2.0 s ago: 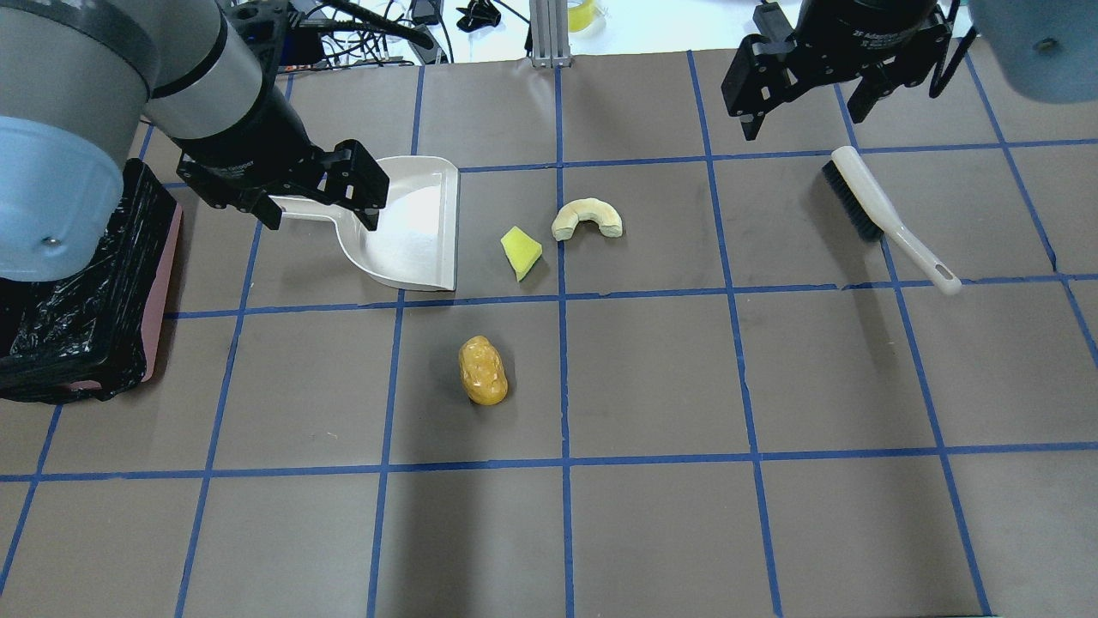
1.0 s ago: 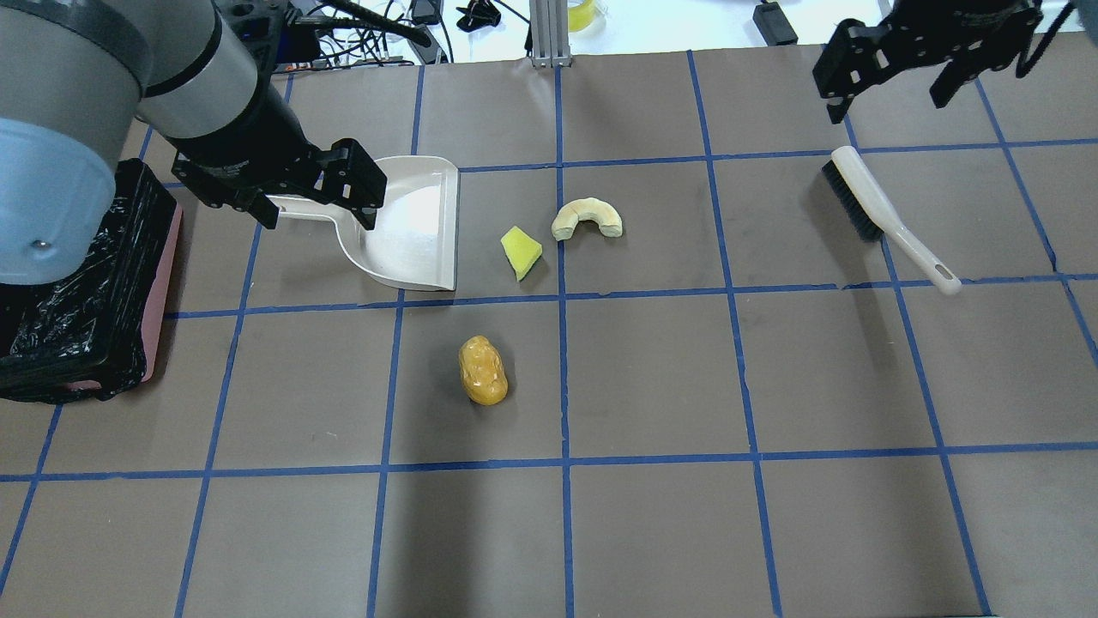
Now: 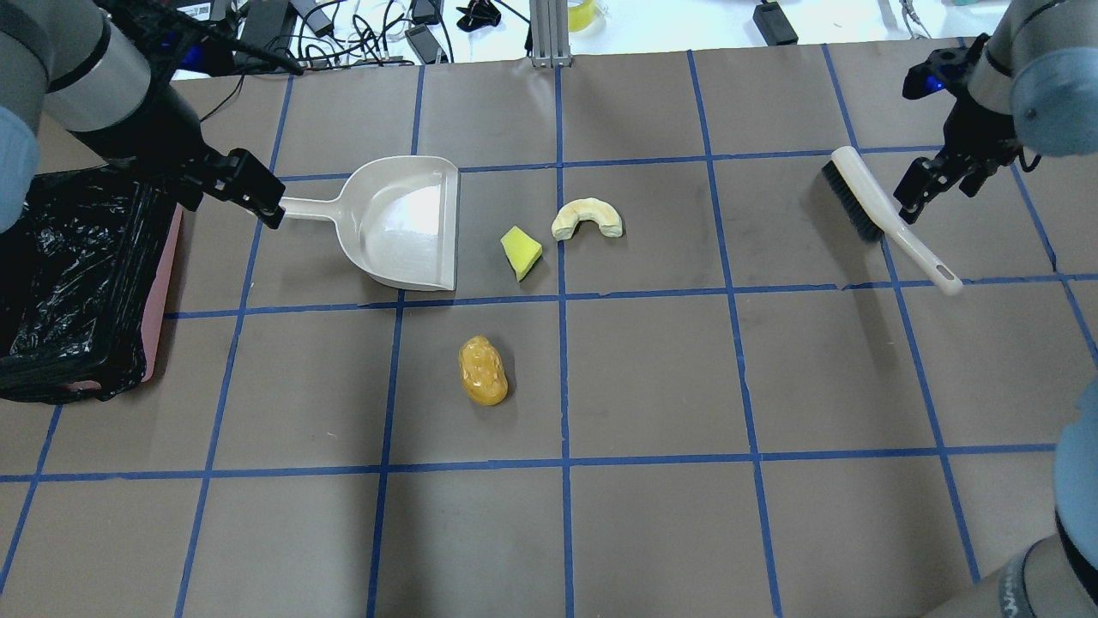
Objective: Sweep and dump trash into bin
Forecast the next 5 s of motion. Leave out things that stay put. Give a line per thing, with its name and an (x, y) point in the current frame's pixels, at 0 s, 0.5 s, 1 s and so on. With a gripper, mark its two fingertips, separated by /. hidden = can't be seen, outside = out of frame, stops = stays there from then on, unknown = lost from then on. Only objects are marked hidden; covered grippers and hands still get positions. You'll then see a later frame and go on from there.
white hand brush with black bristles: (884, 213) (884, 213) (884, 213) (886, 207) (890, 198) (879, 194) (824, 204) (737, 224) (667, 249) (607, 266) (547, 284)
yellow sponge wedge: (522, 252) (522, 252) (522, 252) (522, 252) (522, 252) (522, 252) (522, 252) (522, 252) (516, 253) (487, 259) (458, 265)
robot's left gripper: (206, 206)/(280, 221) (223, 179)/(271, 217) (266, 160)/(280, 213) (287, 153)/(283, 204) (298, 181)/(293, 229) (292, 185)/(289, 233) (286, 196)/(286, 241) (291, 214)/(291, 239) (292, 220)/(292, 237) (306, 221)/(306, 238) (312, 227)/(311, 245)
robot's right gripper: (909, 216)/(966, 191) (904, 264)/(952, 239) (904, 275)/(947, 252) (912, 274)/(938, 260) (921, 264)/(936, 257) (911, 249)/(930, 244) (839, 260)/(858, 256) (733, 284)/(753, 282) (683, 305)/(701, 303) (636, 315)/(654, 312) (568, 341)/(586, 338)

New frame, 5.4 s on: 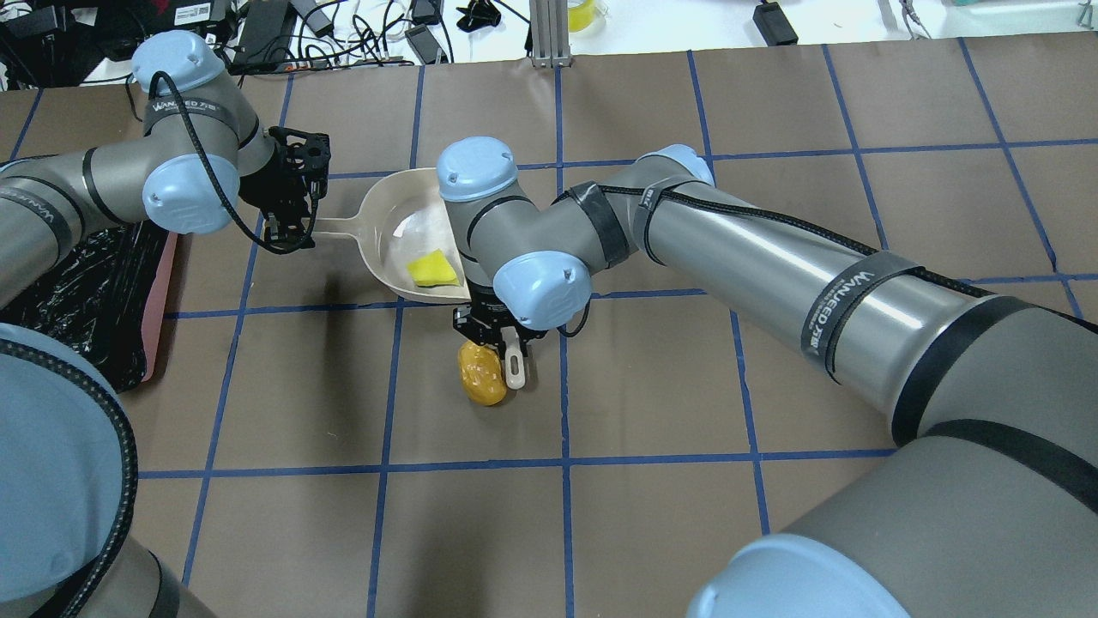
white dustpan: (405, 235) (401, 234) (396, 232) (381, 238) (357, 254) (348, 271) (351, 289) (353, 303) stops
white hand brush with black bristles: (494, 299) (460, 280) (454, 270) (486, 303) (536, 374) (538, 423) (499, 452) (469, 467) (458, 449) (437, 420) (402, 381)
yellow sponge wedge: (432, 270) (421, 267) (412, 264) (396, 270) (372, 286) (362, 304) (364, 323) (365, 338) (363, 341) (359, 343) (344, 342)
pale curved bread piece: hidden hidden hidden hidden (419, 235) (421, 244) (425, 261) (427, 273) hidden (431, 278) (431, 274)
golden-brown potato: (482, 371) (460, 373) (451, 374) (451, 374) (451, 374) hidden hidden hidden hidden hidden hidden
robot's left gripper: (313, 229)/(312, 247) (310, 228)/(308, 246) (307, 226)/(305, 243) (276, 224)/(274, 242) (253, 236)/(249, 255) (256, 266)/(251, 285) (259, 283)/(254, 302) (258, 286)/(253, 305) stops
robot's right gripper: (508, 354)/(525, 352) (460, 336)/(479, 336) (442, 322)/(460, 322) (505, 336)/(526, 334) (543, 416)/(565, 418) (500, 489)/(520, 498) (454, 522)/(473, 532) (432, 508)/(451, 517) (422, 497)/(440, 506) (406, 467)/(423, 475) (373, 422)/(390, 429)

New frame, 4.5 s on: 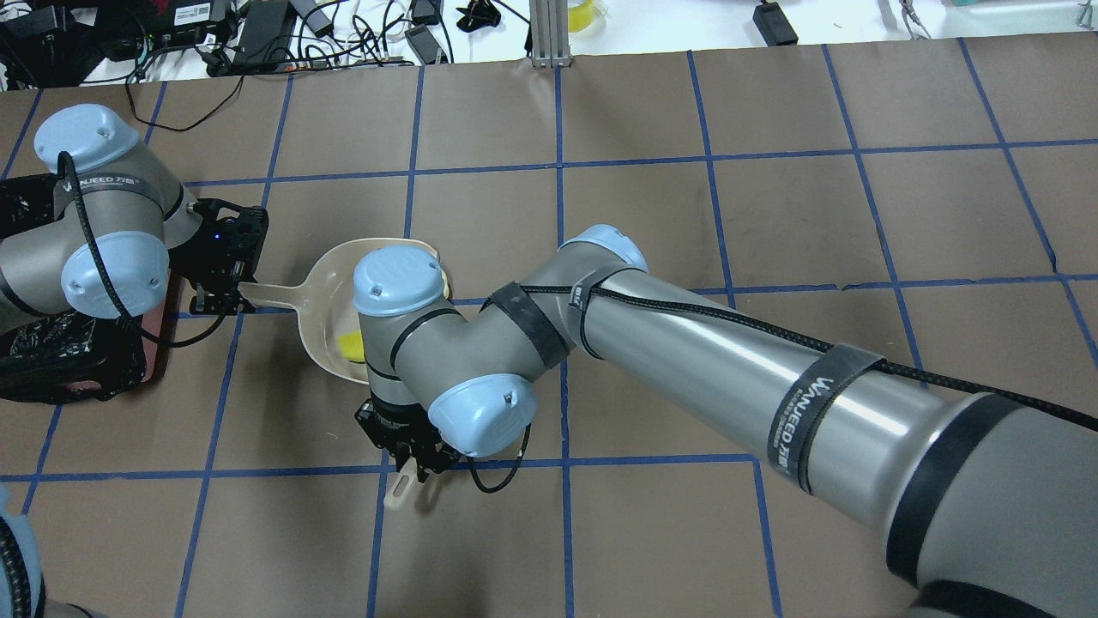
white hand brush with black bristles: (441, 424) (403, 382) (389, 366) (395, 357) (448, 354) (556, 290) (677, 219) (794, 203) (747, 228) (600, 295) (485, 344)
robot's right gripper: (408, 470)/(425, 478) (375, 425)/(392, 432) (363, 410)/(381, 417) (378, 406)/(396, 412) (436, 407)/(455, 409) (531, 353)/(551, 353) (677, 279)/(697, 278) (804, 264)/(824, 262) (792, 280)/(812, 276) (601, 355)/(620, 350) (487, 412)/(505, 410)

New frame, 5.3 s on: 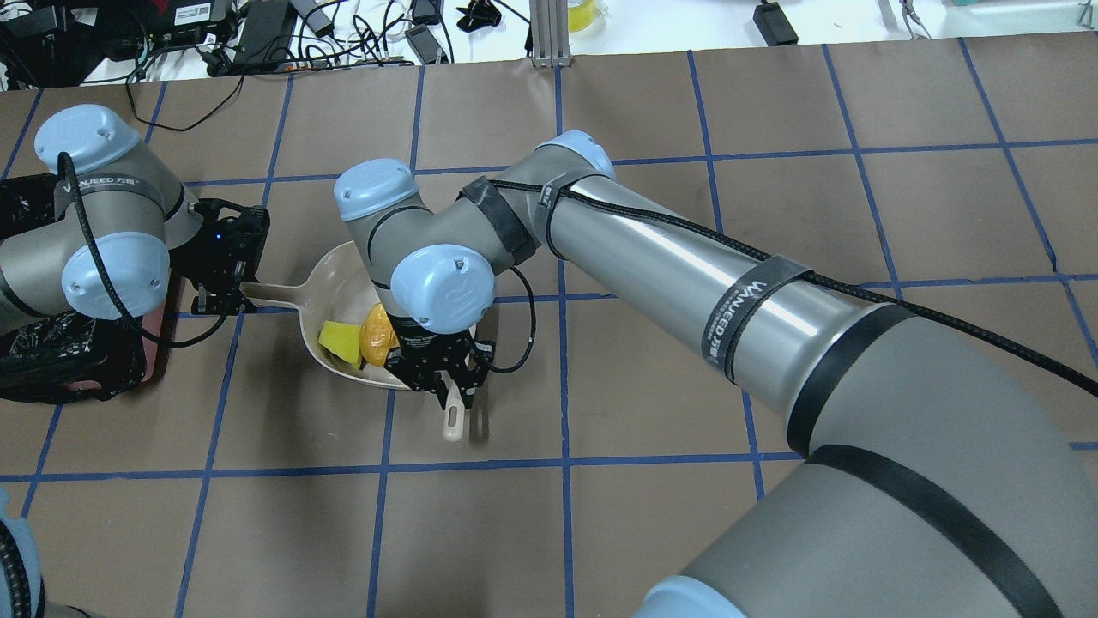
white dustpan: (352, 311) (350, 310) (350, 309) (342, 301) (302, 267) (213, 234) (76, 215) (0, 245) hidden hidden (3, 209)
white hand brush with black bristles: (450, 352) (409, 343) (396, 335) (516, 265) (713, 216) (864, 215) (909, 215) (908, 213) (888, 223) stops
yellow sponge wedge: (340, 343) (338, 343) (338, 340) (331, 331) (290, 300) (194, 269) (53, 254) hidden hidden hidden hidden
pale curved bread piece: hidden hidden hidden (372, 267) (329, 236) (237, 203) (94, 184) (3, 216) hidden hidden (79, 225)
golden-brown potato: (383, 333) hidden (379, 338) (373, 329) (331, 297) (236, 266) (96, 246) (2, 280) hidden (30, 296) (98, 268)
robot's left gripper: (260, 292)/(255, 311) (259, 291)/(254, 310) (258, 290)/(253, 310) (254, 288)/(250, 307) (218, 282)/(216, 302) (115, 259)/(113, 279) outside outside outside outside outside
robot's right gripper: (452, 407)/(470, 406) (398, 398)/(417, 399) (387, 390)/(406, 390) (500, 329)/(520, 328) (718, 269)/(740, 269) (882, 279)/(903, 278) (930, 276)/(950, 274) (920, 275)/(940, 273) (899, 283)/(919, 282) (894, 281)/(924, 279) (884, 244)/(953, 237)

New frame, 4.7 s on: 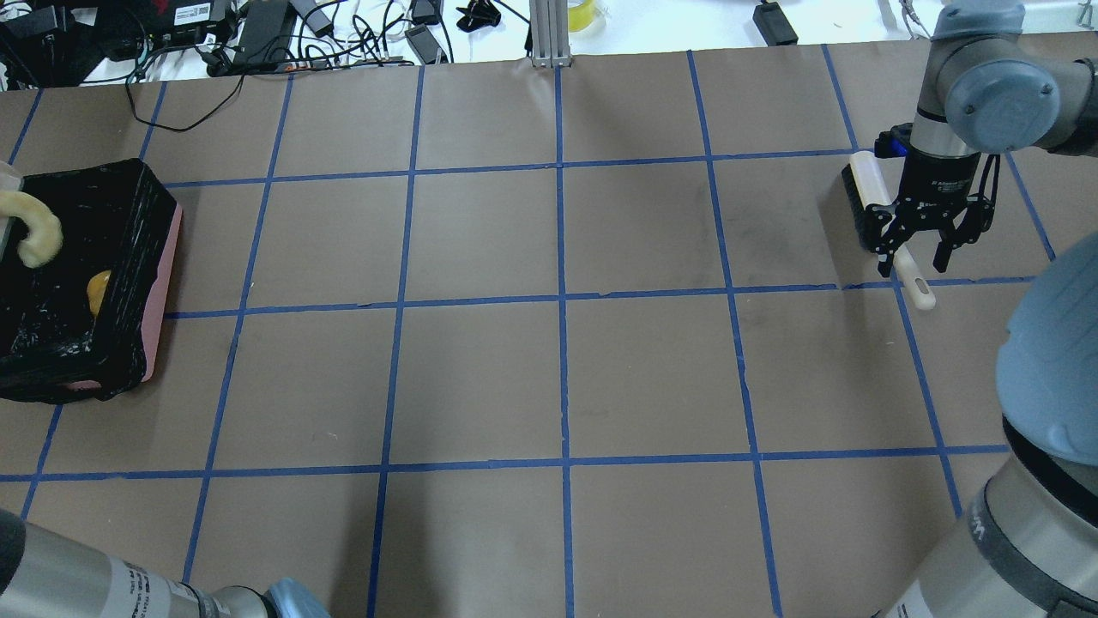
white dustpan: hidden (4, 209) (7, 206) (9, 198) (23, 194) (81, 180) (174, 174) (268, 168) (361, 162) (400, 170) (417, 170)
pale curved bread piece: (31, 225) (109, 227) (117, 240) (117, 240) (117, 240) hidden hidden hidden (117, 240) stops
golden-brown potato: (103, 292) (93, 256) (84, 268) stops
robot's left gripper: outside outside outside outside outside outside (99, 127)/(96, 151) (195, 150)/(194, 171) (265, 176)/(264, 195) (301, 184)/(301, 202) (324, 183)/(325, 201)
robot's right gripper: (890, 274)/(932, 270) (890, 206)/(965, 196) (844, 139)/(934, 133) (777, 144)/(869, 147) (767, 150)/(859, 151) stops

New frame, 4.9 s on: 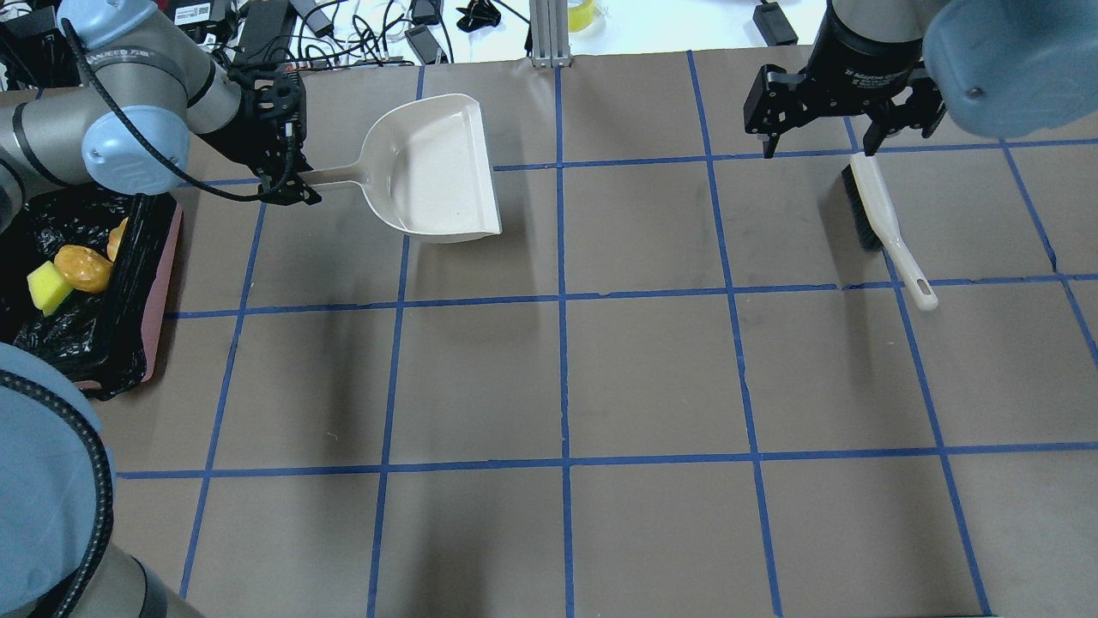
white dustpan: (414, 170) (427, 172) (432, 177) (412, 194) (397, 219) (393, 227) stops
robot's left gripper: (318, 184)/(318, 202) (336, 184)/(337, 202) (345, 188)/(346, 205) (322, 186)/(320, 204) (309, 196)/(304, 214) (308, 200)/(302, 218) (309, 183)/(295, 231) (310, 171)/(300, 222) (332, 161)/(333, 213) (342, 155)/(358, 203) (345, 153)/(366, 199)

